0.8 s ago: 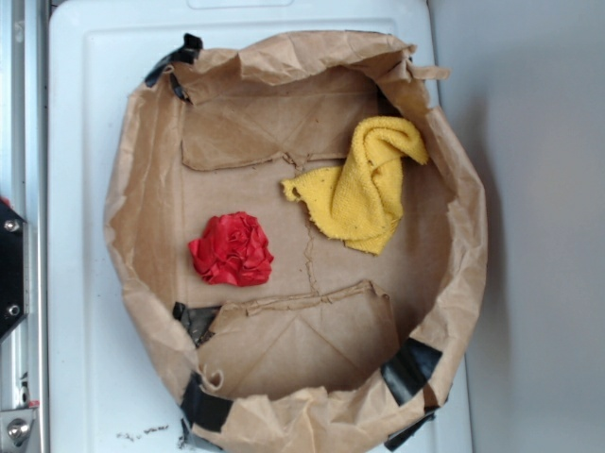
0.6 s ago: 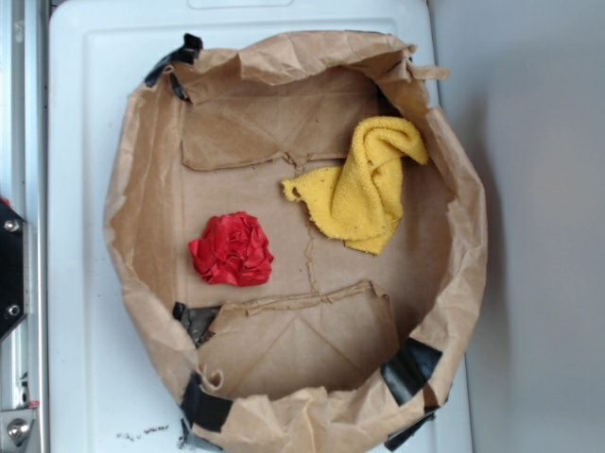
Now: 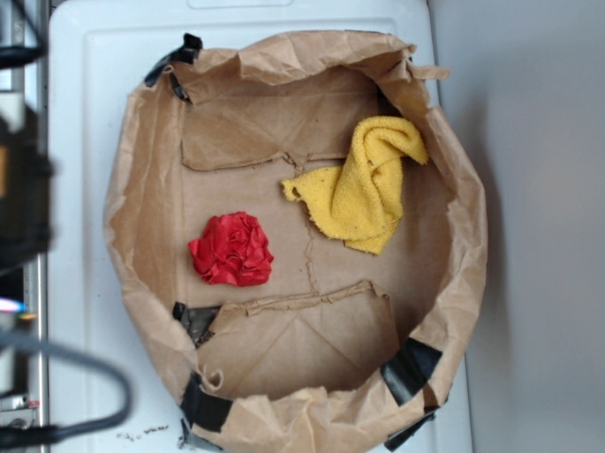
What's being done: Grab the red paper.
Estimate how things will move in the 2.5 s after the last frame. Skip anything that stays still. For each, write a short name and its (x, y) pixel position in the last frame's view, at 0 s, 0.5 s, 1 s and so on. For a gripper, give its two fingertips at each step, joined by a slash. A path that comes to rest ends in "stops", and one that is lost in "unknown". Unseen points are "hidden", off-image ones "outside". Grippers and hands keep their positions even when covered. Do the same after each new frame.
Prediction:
crumpled red paper: (232, 249) (232, 249) (232, 249) (232, 249) (228, 255) (264, 219)
black robot gripper: outside (203, 156)/(189, 274) (238, 178)/(219, 283) (252, 204)/(236, 284) (250, 224)/(237, 280) (289, 189)/(276, 239)

